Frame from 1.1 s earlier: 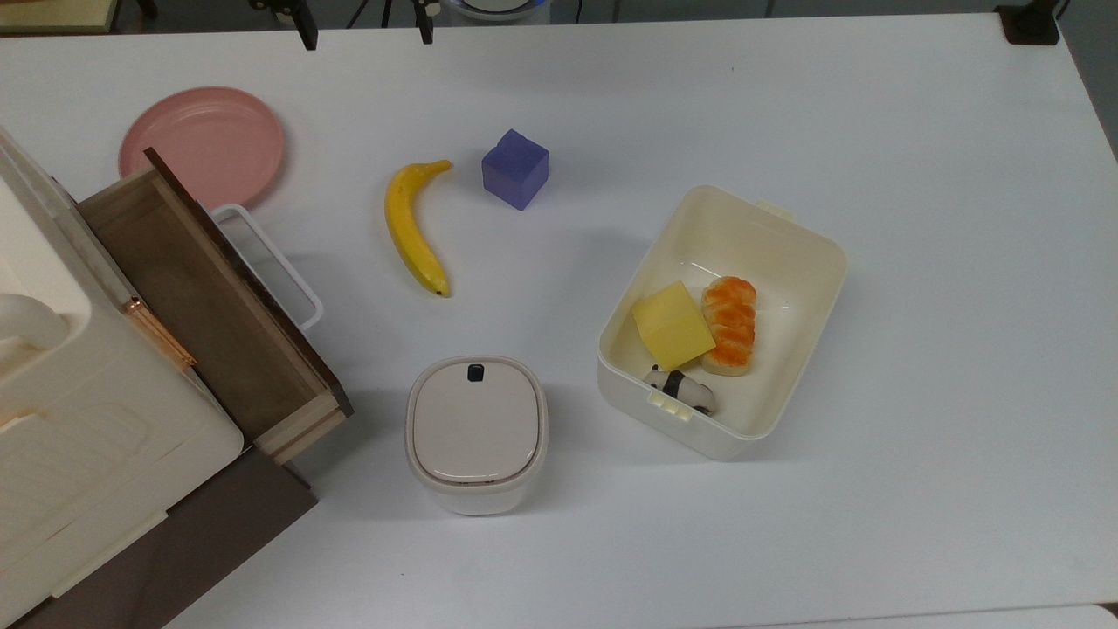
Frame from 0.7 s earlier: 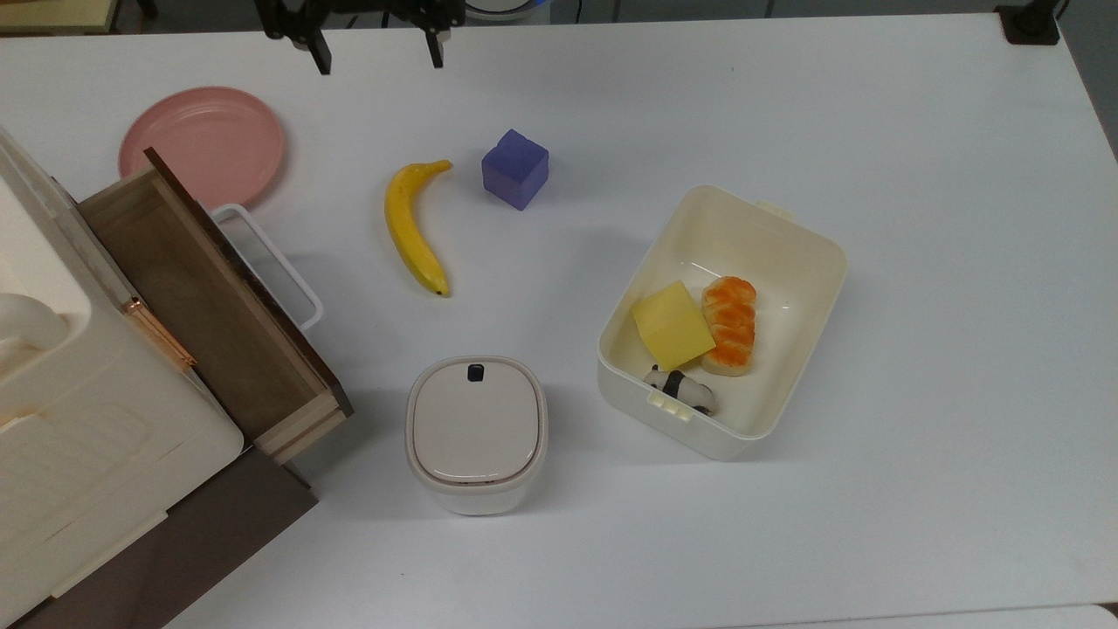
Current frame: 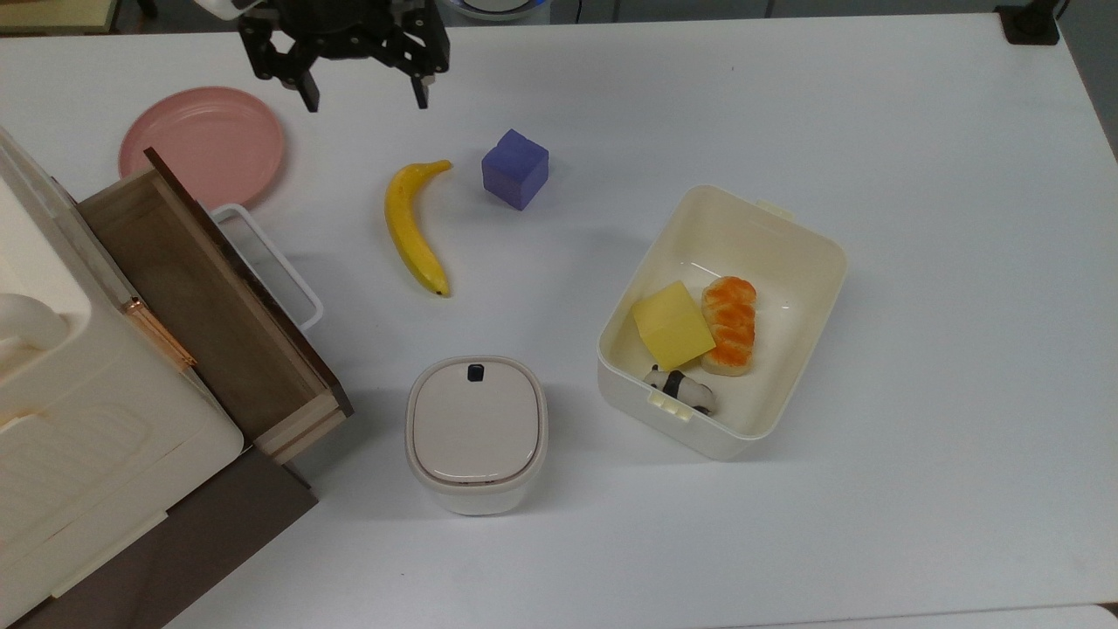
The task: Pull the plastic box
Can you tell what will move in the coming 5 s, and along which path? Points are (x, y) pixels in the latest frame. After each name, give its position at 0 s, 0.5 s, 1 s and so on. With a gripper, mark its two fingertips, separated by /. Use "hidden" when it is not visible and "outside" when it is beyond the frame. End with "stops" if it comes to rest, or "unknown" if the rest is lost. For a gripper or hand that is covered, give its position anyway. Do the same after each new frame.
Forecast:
cream plastic box: (721, 323) (721, 323) (721, 323) (721, 323) (721, 323) (721, 323) (721, 323) (721, 323) (708, 323) (691, 307) (676, 297)
yellow cube: (673, 327) (673, 327) (673, 327) (673, 327) (673, 327) (673, 327) (673, 327) (672, 327) (659, 323) (646, 309) (632, 299)
orange bread roll: (728, 325) (728, 325) (728, 325) (728, 325) (728, 325) (728, 325) (728, 325) (728, 325) (718, 327) (704, 313) (690, 303)
toy panda: (681, 390) (681, 390) (681, 390) (681, 390) (681, 390) (681, 390) (681, 390) (681, 389) (663, 385) (650, 368) (638, 361)
gripper: (318, 105)/(417, 102) (300, 97)/(401, 95) (308, 101)/(409, 95) (461, 137)/(548, 99) (525, 190)/(582, 128) (628, 246)/(668, 182) (660, 306)/(701, 248) (648, 318)/(691, 263) (617, 309)/(661, 254) (606, 289)/(650, 235) (590, 272)/(631, 215)

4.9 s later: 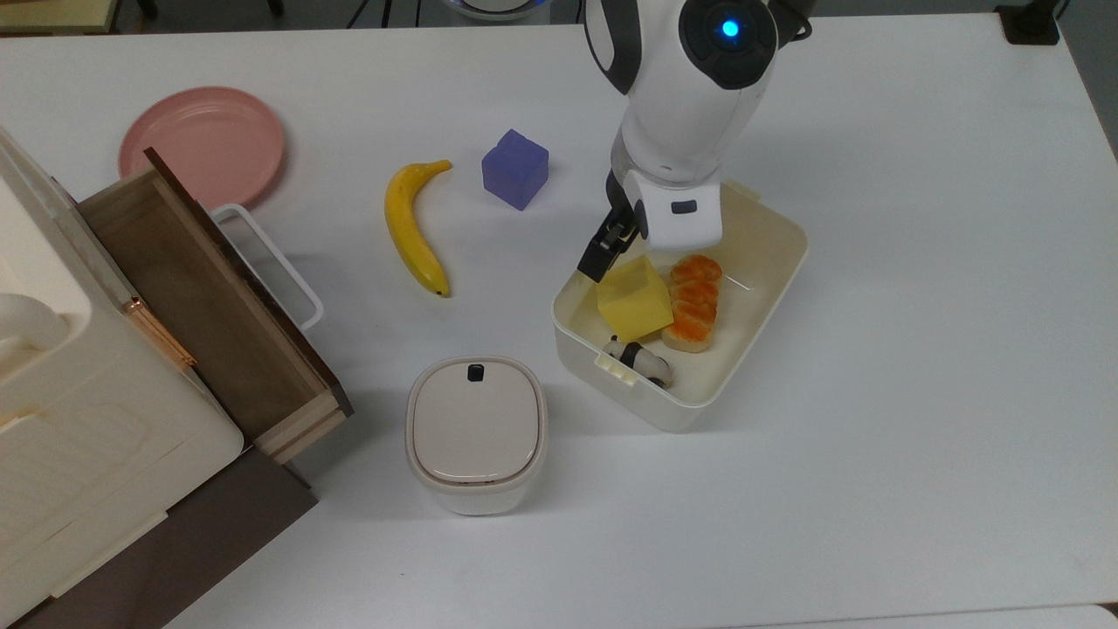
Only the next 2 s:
gripper: (594, 274)/(636, 218) (581, 266)/(626, 211) (532, 183)/(605, 145) (371, 88)/(469, 75) (353, 82)/(454, 87)

